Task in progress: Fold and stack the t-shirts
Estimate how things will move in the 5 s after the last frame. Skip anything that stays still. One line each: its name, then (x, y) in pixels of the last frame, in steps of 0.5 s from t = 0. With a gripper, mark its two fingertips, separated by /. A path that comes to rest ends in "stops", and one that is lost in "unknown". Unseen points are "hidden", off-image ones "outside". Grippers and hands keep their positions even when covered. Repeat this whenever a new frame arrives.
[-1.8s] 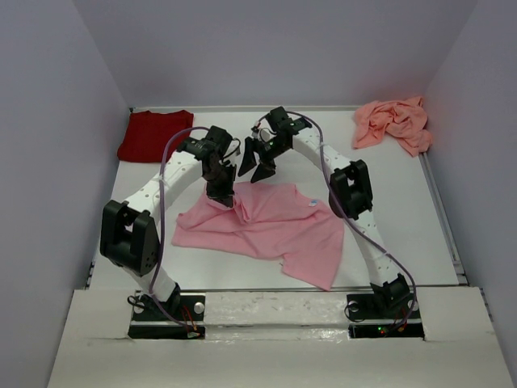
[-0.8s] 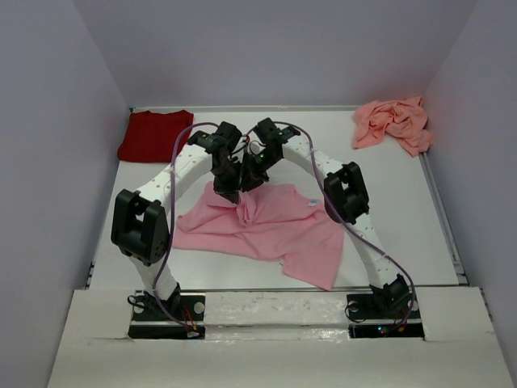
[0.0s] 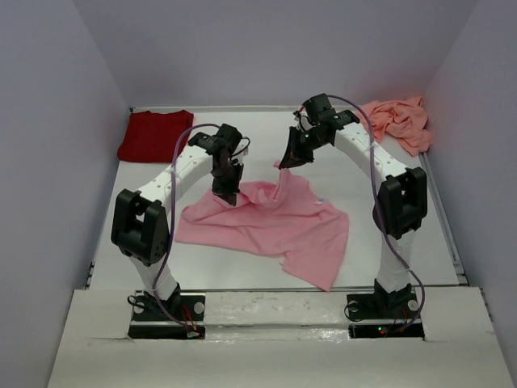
pink t-shirt: (277, 226) (278, 223) (276, 214) (275, 201) (284, 197) (287, 196) stops
robot's left gripper: (236, 204)/(236, 204) (234, 202)/(234, 202) (225, 170)/(225, 170) (231, 153)/(231, 153) (225, 149)/(238, 148) (211, 162)/(221, 155) (214, 162)/(221, 157) (215, 171)/(222, 166) (219, 169)/(226, 165) (226, 168)/(226, 168) (220, 156)/(220, 156)
robot's right gripper: (281, 168)/(281, 168) (319, 158)/(319, 158) (312, 143)/(312, 143) (325, 118)/(325, 118) (334, 114)/(334, 114) (337, 113)/(337, 113) (336, 113)/(336, 113) (335, 113)/(335, 113) (334, 114)/(334, 114) (334, 114)/(334, 114) (339, 114)/(339, 114)

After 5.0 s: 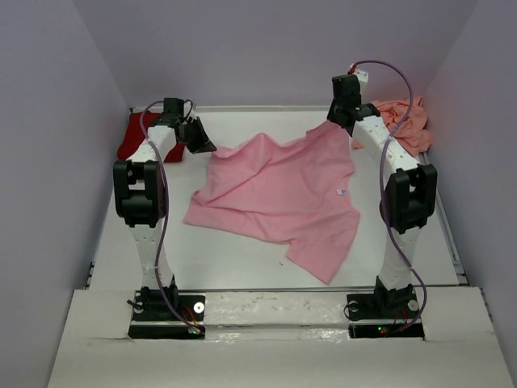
pink t-shirt: (288, 194) (289, 182) (292, 179) (290, 202) (282, 227) (271, 227) (266, 221) (268, 212) (268, 200) (265, 161) (261, 150)
robot's left gripper: (216, 149)/(216, 149) (208, 118)/(208, 118) (187, 124)/(187, 124) (142, 150)/(142, 150) (133, 169)/(133, 169) (155, 163)/(155, 163) (173, 157)/(173, 157) (185, 151)/(185, 151) (189, 139)/(189, 139) (184, 120)/(184, 120) (105, 112)/(105, 112)
robot's right gripper: (341, 114)/(341, 114) (354, 112)/(354, 112) (391, 111)/(391, 111) (436, 160)/(436, 160) (450, 161)/(450, 161) (389, 149)/(389, 149) (351, 145)/(351, 145) (330, 130)/(330, 130) (323, 124)/(323, 124) (331, 103)/(331, 103) (430, 86)/(430, 86)

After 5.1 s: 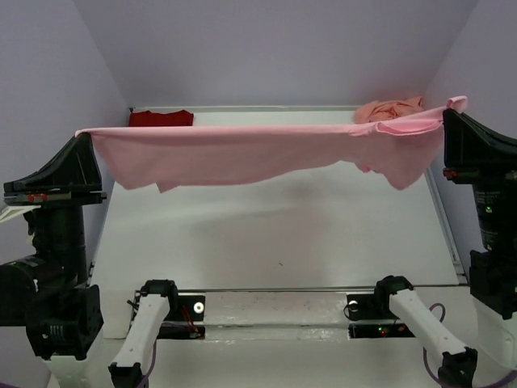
pink t-shirt: (260, 154) (269, 204) (267, 206) (268, 180) (263, 175) (275, 207) (269, 241) (269, 240) (269, 237) (268, 227) (267, 218)
robot's left gripper: (87, 124)/(87, 124) (98, 135)/(98, 135) (135, 143)/(135, 143) (148, 143)/(148, 143) (105, 100)/(105, 100) (103, 146)/(103, 146) (152, 161)/(152, 161) (170, 175)/(170, 175) (181, 166)/(181, 166) (188, 148)/(188, 148) (192, 141)/(192, 141)
robot's right gripper: (454, 99)/(454, 99) (472, 118)/(472, 118) (377, 131)/(377, 131) (371, 123)/(371, 123) (417, 90)/(417, 90) (465, 136)/(465, 136) (387, 154)/(387, 154) (364, 171)/(364, 171) (347, 164)/(347, 164) (331, 145)/(331, 145) (327, 139)/(327, 139)

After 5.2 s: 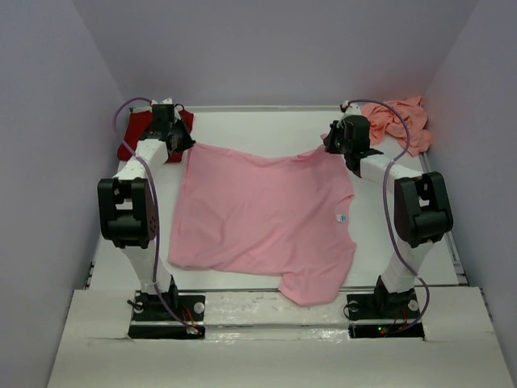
pink t-shirt: (267, 217) (269, 214) (269, 214) (270, 214) (273, 218) (273, 220) (272, 223) (273, 227) stops
robot's left gripper: (192, 144)/(192, 144) (189, 145)/(189, 145) (188, 146)/(188, 146) (192, 142)/(192, 142) (196, 151)/(196, 151) (195, 150)/(195, 150) (191, 155)/(191, 155) (194, 156)/(194, 156) (197, 166)/(197, 166) (197, 173)/(197, 173) (196, 175)/(196, 175)
robot's right gripper: (327, 139)/(327, 139) (334, 138)/(334, 138) (335, 138)/(335, 138) (336, 140)/(336, 140) (339, 151)/(339, 151) (342, 155)/(342, 155) (345, 164)/(345, 164) (346, 178)/(346, 178) (340, 192)/(340, 192) (337, 199)/(337, 199) (340, 204)/(340, 204)

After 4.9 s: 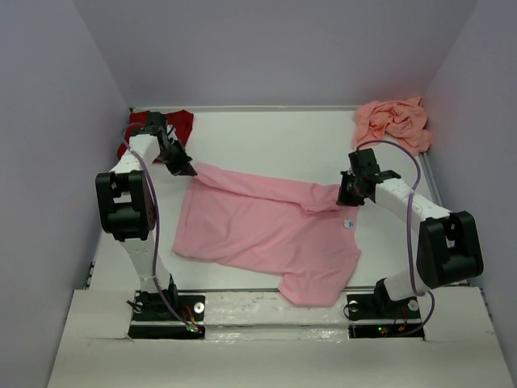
robot's left gripper: (196, 174)/(196, 174) (196, 181)/(196, 181) (192, 194)/(192, 194) (184, 186)/(184, 186) (181, 189)/(188, 184) (176, 163)/(181, 159) (192, 169)/(192, 169) (227, 153)/(227, 153) (234, 159)/(234, 159) (212, 186)/(214, 185) (198, 179)/(208, 177)
robot's right gripper: (340, 203)/(340, 203) (341, 205)/(341, 205) (341, 204)/(341, 204) (341, 204)/(341, 204) (335, 205)/(343, 206) (335, 198)/(346, 199) (338, 193)/(338, 193) (329, 182)/(329, 182) (323, 191)/(323, 191) (323, 193)/(323, 193) (321, 195)/(321, 195)

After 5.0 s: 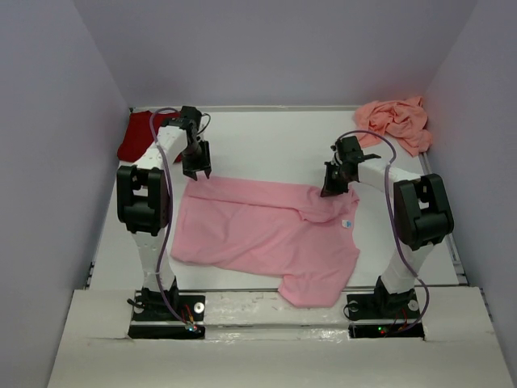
robot's left gripper: (198, 179)/(208, 177) (196, 182)/(207, 181) (197, 185)/(204, 185) (194, 189)/(202, 188) (196, 196)/(196, 196) (197, 196)/(197, 196) (203, 195)/(203, 195) (197, 205)/(197, 205) (171, 217)/(192, 212) (168, 180)/(193, 170) (197, 177)/(218, 167)
robot's right gripper: (321, 195)/(321, 195) (321, 195)/(321, 195) (320, 195)/(320, 195) (320, 195)/(320, 195) (319, 194)/(319, 194) (318, 195)/(318, 195) (315, 193)/(315, 193) (314, 191)/(314, 191) (314, 191)/(314, 191) (314, 191)/(314, 191) (313, 178)/(317, 179)

